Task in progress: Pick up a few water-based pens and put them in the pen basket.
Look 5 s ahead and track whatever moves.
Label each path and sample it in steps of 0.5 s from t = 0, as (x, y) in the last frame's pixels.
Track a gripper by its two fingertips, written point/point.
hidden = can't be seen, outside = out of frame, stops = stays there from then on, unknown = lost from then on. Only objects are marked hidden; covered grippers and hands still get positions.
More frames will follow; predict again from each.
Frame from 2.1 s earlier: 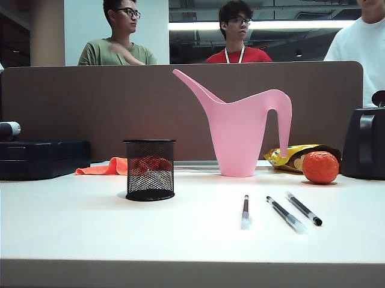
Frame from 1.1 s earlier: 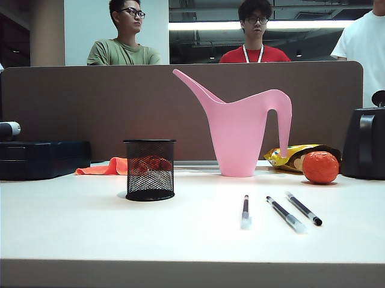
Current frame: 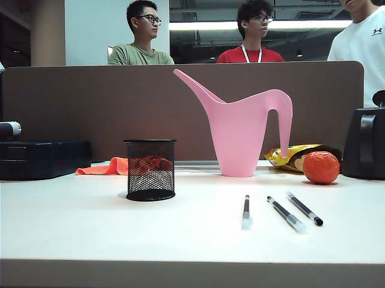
black pen with clear cap: (304, 208) (304, 208) (304, 208) (304, 208) (304, 208) (310, 208) (289, 183) (220, 104) (176, 84) (146, 107) (145, 157)
robot's right gripper: outside outside (324, 115)/(345, 123) (285, 171)/(310, 176) (289, 194)/(315, 197) (296, 203)/(298, 203) (277, 189)/(280, 189) (208, 81)/(210, 82) (170, 69)/(171, 70) (139, 94)/(140, 95) (163, 80)/(164, 81)

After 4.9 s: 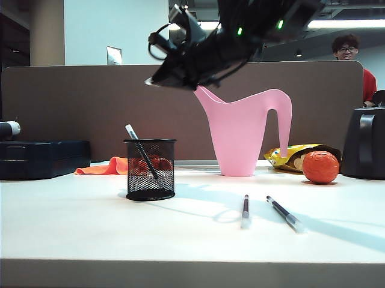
black pen with clear cap: (286, 214) (286, 214) (286, 214) (286, 214) (286, 213) (249, 180) (189, 95) (165, 90) (160, 102) (152, 143) (148, 160)
robot's right gripper: (153, 80)/(154, 81) (222, 126)/(223, 126) (262, 167)/(273, 167) (272, 201)/(291, 202) (275, 210)/(278, 211) (239, 179)/(242, 179) (184, 85)/(186, 86) (162, 79)/(164, 80) (158, 92)/(160, 93) (161, 96)/(165, 98) (197, 91)/(198, 92)

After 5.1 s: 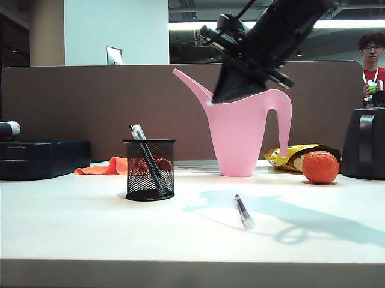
black pen with clear cap: (244, 212) (244, 212) (245, 212) (247, 211) (257, 205) (220, 133) (164, 73) (151, 101) (158, 142) (160, 160) (159, 160)
robot's right gripper: (213, 102)/(214, 103) (238, 155)/(246, 156) (233, 204)/(258, 207) (237, 208)/(239, 208) (244, 199)/(247, 200) (199, 110)/(201, 111) (160, 61)/(162, 62) (149, 89)/(151, 90) (146, 98)/(151, 101) (196, 72)/(197, 73) (289, 71)/(290, 71)

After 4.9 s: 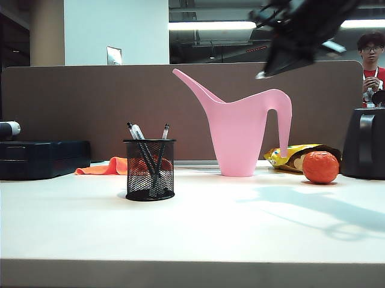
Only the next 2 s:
robot's right gripper: (266, 74)/(267, 74) (361, 79)/(363, 80) outside outside outside

